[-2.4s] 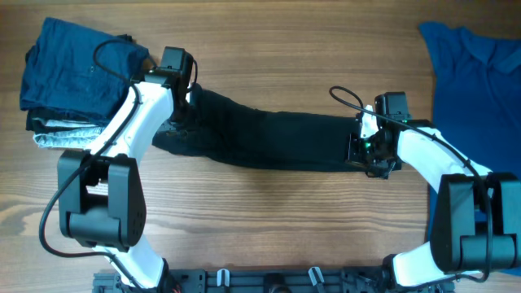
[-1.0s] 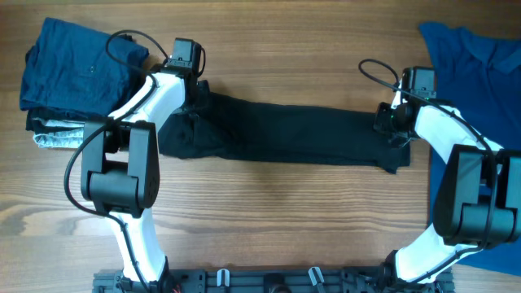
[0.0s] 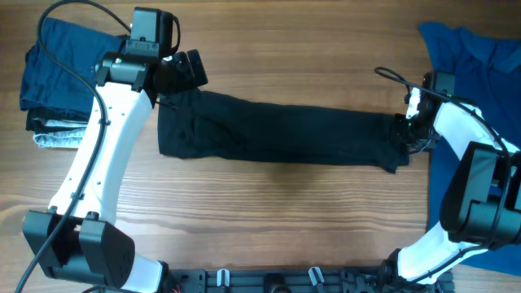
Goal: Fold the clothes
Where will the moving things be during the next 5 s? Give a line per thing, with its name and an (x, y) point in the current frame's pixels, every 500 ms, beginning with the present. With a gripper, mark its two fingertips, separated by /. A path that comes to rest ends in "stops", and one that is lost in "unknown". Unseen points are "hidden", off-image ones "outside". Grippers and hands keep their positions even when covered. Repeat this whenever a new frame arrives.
black garment: (274, 130) (274, 130) (298, 131) (305, 129) (294, 128) (286, 128) stops
robot's right gripper: (389, 138)/(409, 142) (388, 139)/(407, 143) (408, 136)/(409, 137) (429, 111)/(430, 111) (345, 110)/(347, 110) (318, 118)/(319, 118) (298, 115)/(316, 118) (293, 140)/(295, 140) (288, 115)/(290, 115) (285, 107)/(289, 107) (375, 108)/(389, 111)

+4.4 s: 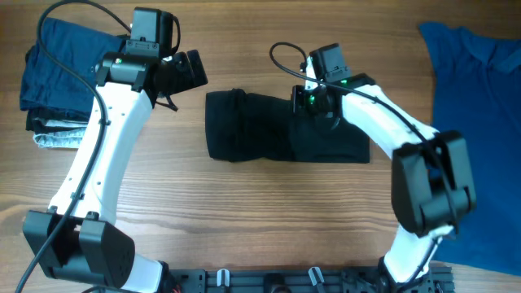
black garment: (285, 128) (285, 128) (285, 128) (306, 128) (333, 126) (329, 123) (313, 122) (308, 122) stops
robot's right gripper: (292, 106)/(294, 107) (357, 96)/(370, 99) (356, 126)/(372, 129) (358, 129)/(359, 129) (426, 120)/(427, 120) (362, 107)/(362, 107) (307, 96)/(308, 96) (271, 101)/(288, 100) (321, 130)/(321, 130) (337, 97)/(337, 97) (337, 97)/(341, 97)

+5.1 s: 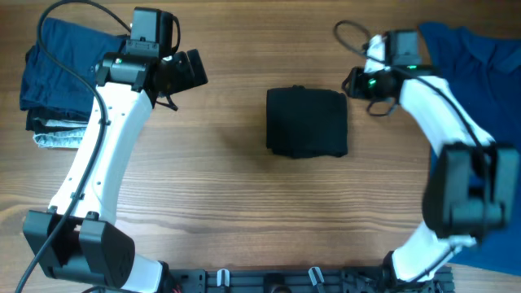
robot's left gripper: (155, 83)/(196, 71) (203, 57)/(222, 53) (340, 132)/(340, 132) (337, 150)/(337, 150) (351, 113)/(352, 113) (346, 108)/(346, 109) (334, 94)/(334, 94) (262, 106)/(293, 112) (260, 122)/(295, 126) (273, 128)/(296, 129) (288, 129)/(290, 129)
robot's right gripper: (346, 84)/(356, 86) (412, 82)/(455, 96) stops

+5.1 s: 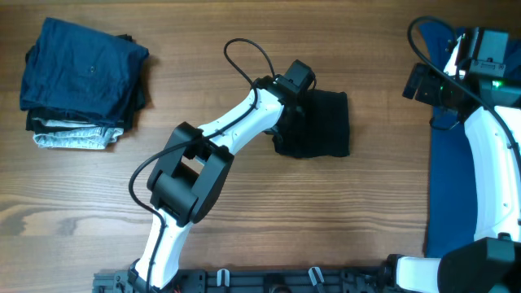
black garment: (310, 123) (313, 129) (305, 127) (301, 125) (301, 125) (301, 125) (294, 121) (283, 114) (277, 111) (275, 110) (273, 109)
robot's left gripper: (288, 129)/(290, 129) (278, 139)/(296, 140) (280, 133)/(282, 134) (259, 133)/(292, 135) (264, 148)/(296, 148) (266, 148)/(293, 148) (275, 146)/(276, 146) (247, 107)/(248, 107) (214, 121)/(246, 121) (228, 103)/(260, 100) (249, 106)/(251, 106)

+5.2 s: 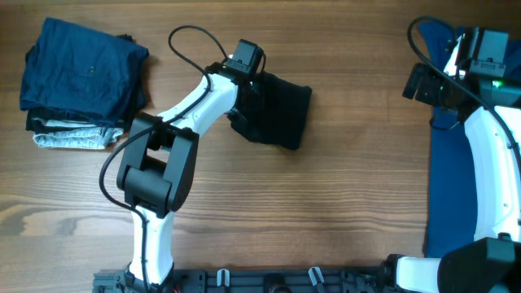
black garment: (272, 109) (225, 82) (133, 31) (81, 21) (85, 42) (82, 57) (80, 61) (79, 63) stops
robot's left gripper: (249, 105)/(250, 105) (207, 69)/(209, 68) (122, 18)/(124, 17) (55, 2)/outside (63, 39)/(63, 37) (61, 73)/(61, 71) (27, 111)/(36, 76) (88, 83)/(88, 83) (70, 46)/(70, 46) (45, 83)/(45, 83) (35, 14)/(36, 14)

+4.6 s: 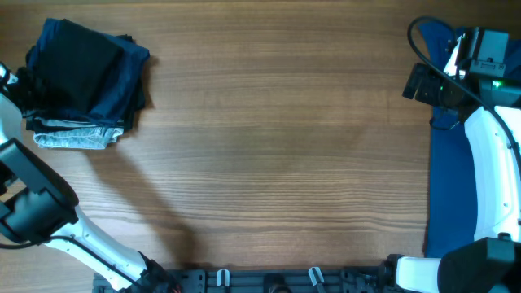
robot's left gripper: (46, 86)/(46, 86) (72, 9)/(74, 8) (94, 31)/(124, 2) (94, 31)/(124, 2) (94, 31)/(124, 2) (94, 31)/(124, 2) (94, 31)/(124, 2) (94, 31)/(124, 2) (94, 31)/(124, 2) (94, 32)/(124, 3) (121, 91)/(162, 74)
robot's right gripper: (412, 83)/(456, 96) (412, 83)/(456, 96) (412, 83)/(456, 96) (413, 74)/(462, 86) (442, 185)/(506, 181) (393, 148)/(442, 143) (380, 143)/(421, 142) (368, 150)/(414, 147) stops

